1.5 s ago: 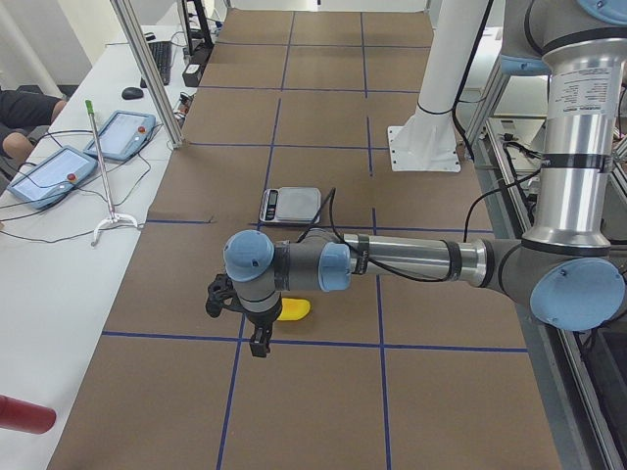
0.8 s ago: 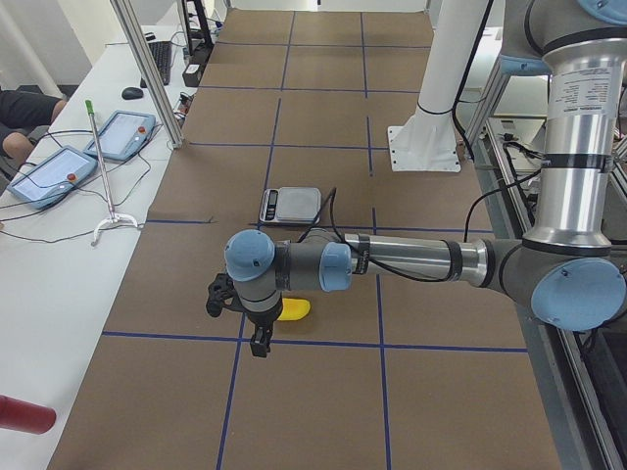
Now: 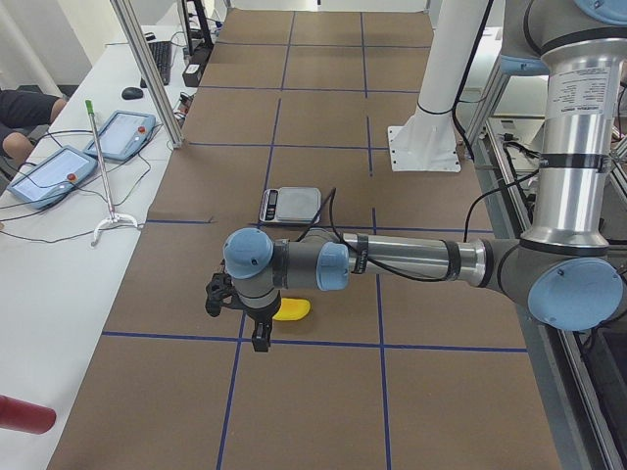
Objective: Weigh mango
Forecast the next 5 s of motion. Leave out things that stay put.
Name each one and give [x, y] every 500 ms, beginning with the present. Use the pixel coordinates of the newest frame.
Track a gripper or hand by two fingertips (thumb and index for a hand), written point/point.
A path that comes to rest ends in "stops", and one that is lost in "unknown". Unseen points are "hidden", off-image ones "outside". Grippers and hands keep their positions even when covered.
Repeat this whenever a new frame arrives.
yellow mango: [292, 309] [292, 309] [292, 309] [291, 310] [288, 311] [286, 306] [286, 290] [285, 275] [283, 250] [281, 217] [289, 203]
black robot gripper: [261, 351]/[264, 328] [265, 343]/[266, 320] [268, 335]/[269, 313] [272, 330]/[272, 308] [275, 331]/[276, 308] [278, 325]/[279, 302] [280, 307]/[280, 286] [283, 290]/[281, 270] [282, 263]/[279, 245] [280, 229]/[276, 211] [285, 213]/[281, 197]

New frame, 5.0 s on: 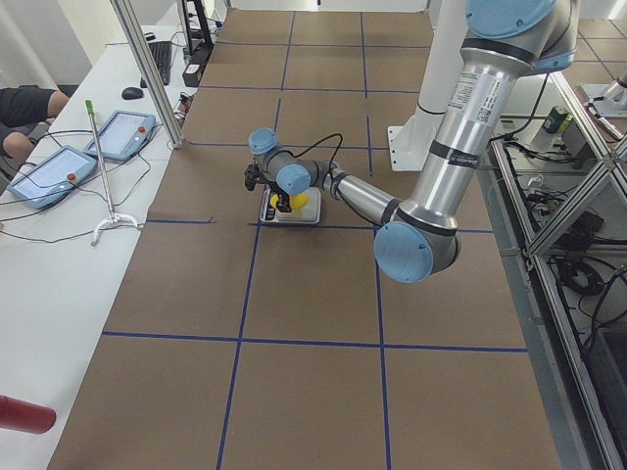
black robot gripper: [285, 211]/[281, 196] [287, 211]/[283, 195] [289, 211]/[285, 194] [291, 210]/[287, 193] [289, 209]/[285, 192] [283, 232]/[281, 215] [270, 301]/[272, 280] [257, 369]/[262, 345] [259, 377]/[264, 353] [263, 378]/[268, 355] [265, 373]/[270, 350]
human hand on the left: outside outside outside outside outside [19, 83]/[27, 87] [24, 74]/[32, 77] [30, 64]/[38, 67] [22, 60]/[30, 63] [12, 56]/[21, 59] [11, 57]/[19, 61]
human hand on the right: outside outside outside outside outside [11, 73]/[16, 79] [23, 67]/[26, 74] [34, 60]/[37, 69] [28, 59]/[29, 68] [19, 59]/[19, 68] [17, 60]/[16, 69]

